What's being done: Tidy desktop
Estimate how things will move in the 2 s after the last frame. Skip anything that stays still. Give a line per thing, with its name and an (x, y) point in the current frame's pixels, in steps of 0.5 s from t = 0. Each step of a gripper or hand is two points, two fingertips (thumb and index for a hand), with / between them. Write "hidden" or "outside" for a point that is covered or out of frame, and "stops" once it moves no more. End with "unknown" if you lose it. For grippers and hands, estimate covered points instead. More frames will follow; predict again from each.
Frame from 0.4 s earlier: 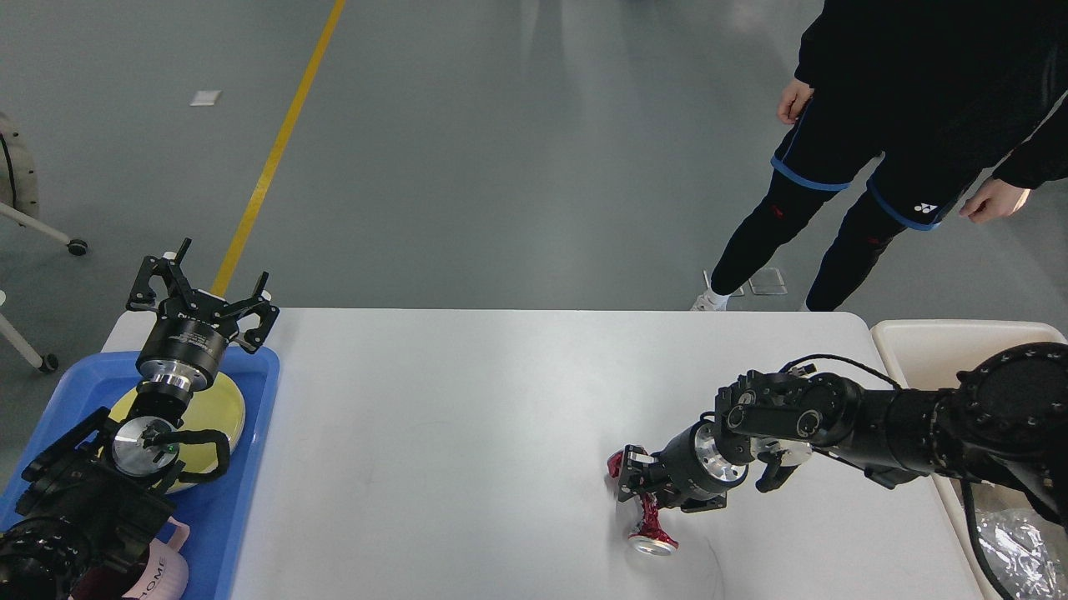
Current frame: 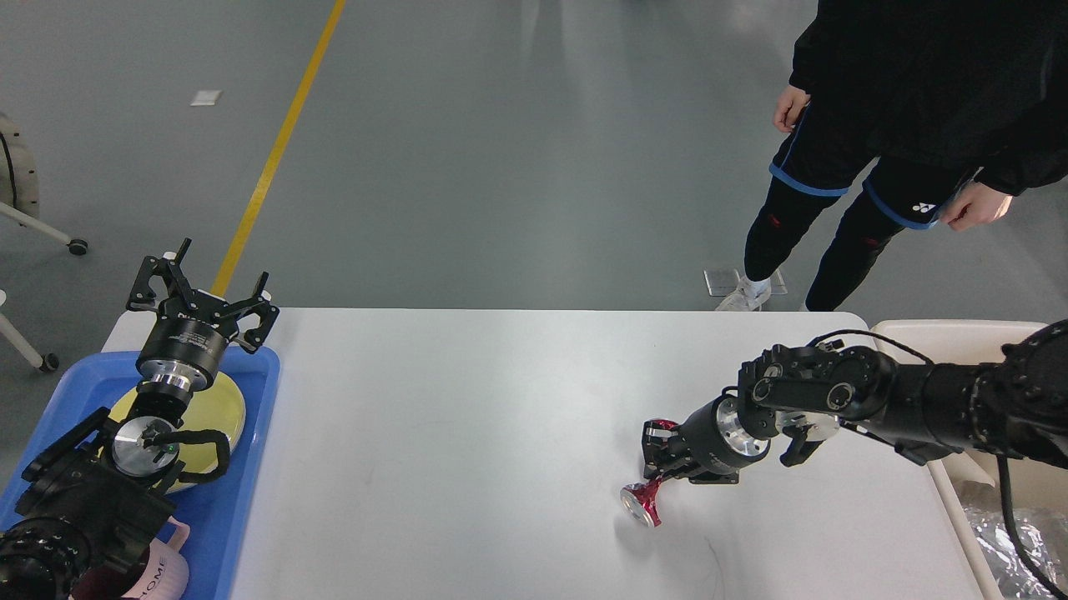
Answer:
crushed red can: (652, 475) (725, 357) (1004, 339) (1014, 413) (941, 439)
hand on the left: (788, 128)/(781, 130) (764, 123)/(758, 125) (777, 122)/(769, 123) (810, 136)/(802, 138) (948, 130)/(938, 155)
hand on the right: (945, 220)/(953, 228) outside (936, 160)/(948, 167) (972, 183)/(984, 191) outside
robot's right gripper: (650, 477)/(650, 477) (729, 358)/(729, 358) (1016, 340)/(1016, 340) (1008, 389)/outside (980, 354)/(1028, 409)

